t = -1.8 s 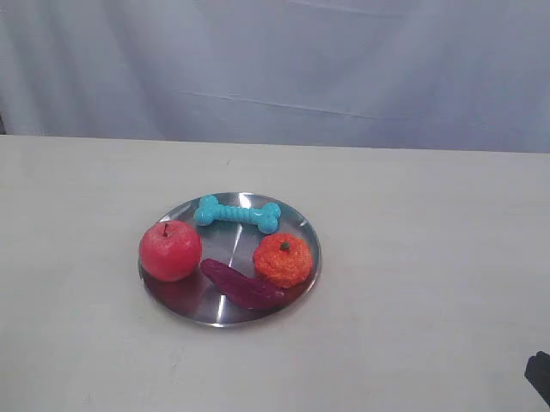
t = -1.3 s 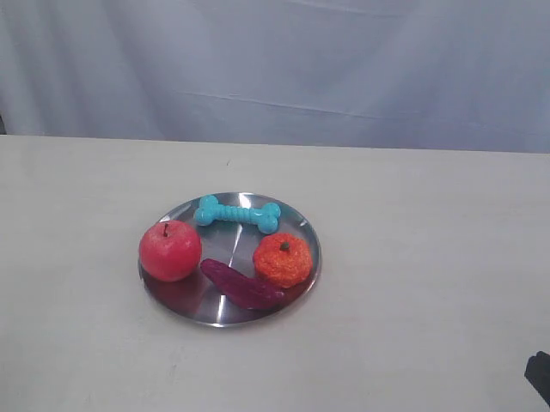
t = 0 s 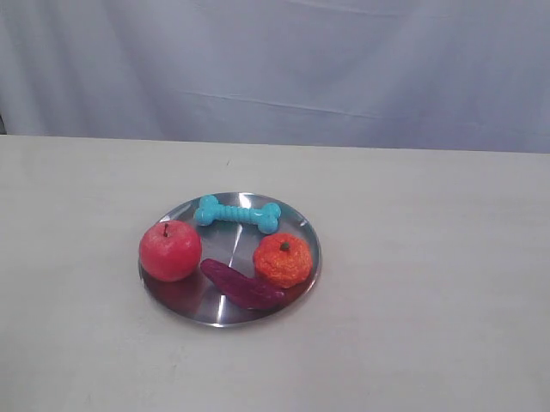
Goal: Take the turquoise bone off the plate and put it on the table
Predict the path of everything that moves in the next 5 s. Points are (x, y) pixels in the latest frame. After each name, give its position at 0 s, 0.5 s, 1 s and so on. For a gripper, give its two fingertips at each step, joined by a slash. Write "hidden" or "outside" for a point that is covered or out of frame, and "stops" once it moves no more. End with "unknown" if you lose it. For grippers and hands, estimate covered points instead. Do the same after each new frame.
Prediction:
robot's right gripper: outside outside (423, 229)/(423, 229) (291, 155)/(291, 155) (248, 198)/(248, 197) (243, 194)/(243, 193) (239, 216)/(252, 180) (233, 225)/(246, 191) (230, 237)/(243, 203) (227, 237)/(242, 205) (230, 221)/(236, 208)

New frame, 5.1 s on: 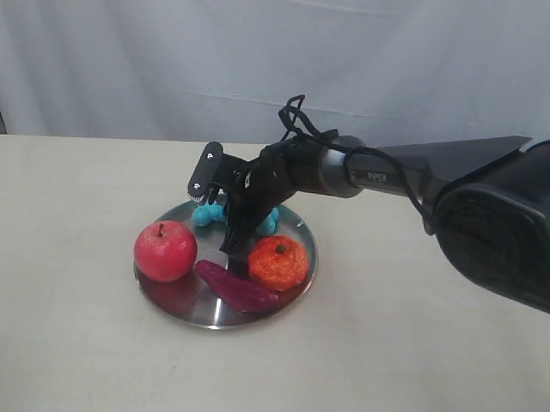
turquoise toy bone: (235, 215) (232, 204) (323, 161) (404, 162) (388, 253) (363, 267) (358, 267) (354, 268) stops
robot's right gripper: (230, 221)/(236, 208) (229, 208)/(235, 195) (313, 144)/(327, 135) (415, 149)/(434, 143) (380, 244)/(396, 243) (355, 255)/(369, 255) (353, 258)/(368, 258) (337, 253)/(381, 253) (363, 148)/(416, 147) (524, 133)/outside outside

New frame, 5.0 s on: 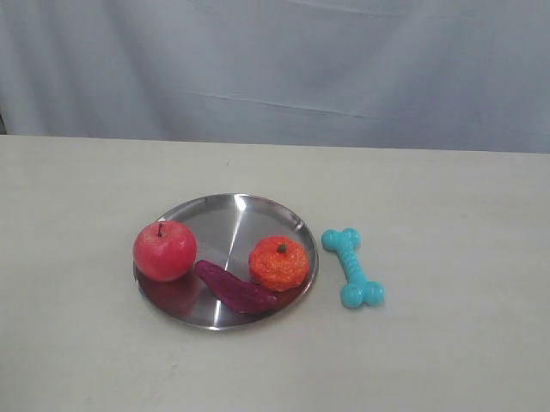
robot's right gripper: outside outside outside outside outside outside outside (548, 352)/(548, 352) stops

